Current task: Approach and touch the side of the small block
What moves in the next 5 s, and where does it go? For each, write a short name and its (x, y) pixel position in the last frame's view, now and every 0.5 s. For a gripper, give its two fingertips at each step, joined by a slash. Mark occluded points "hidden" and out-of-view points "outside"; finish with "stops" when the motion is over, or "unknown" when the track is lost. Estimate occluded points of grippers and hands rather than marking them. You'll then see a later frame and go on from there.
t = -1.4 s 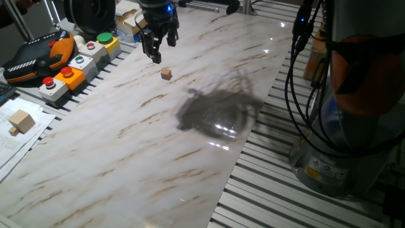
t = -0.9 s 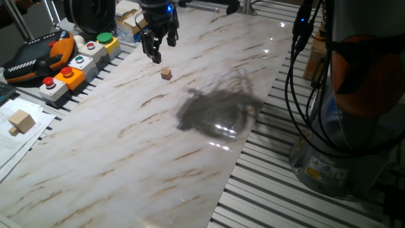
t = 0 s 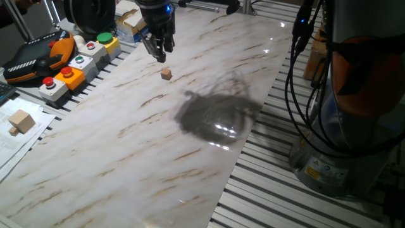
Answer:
gripper: (161, 60)/(168, 51) (165, 56)/(165, 56) (166, 57)/(166, 57) (171, 61)/(171, 61) (173, 64)/(173, 64) stops

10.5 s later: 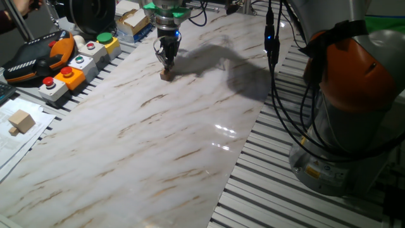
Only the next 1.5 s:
gripper: (169, 70)/(169, 70) (168, 69)/(168, 69) (171, 62)/(171, 62) (173, 57)/(173, 57)

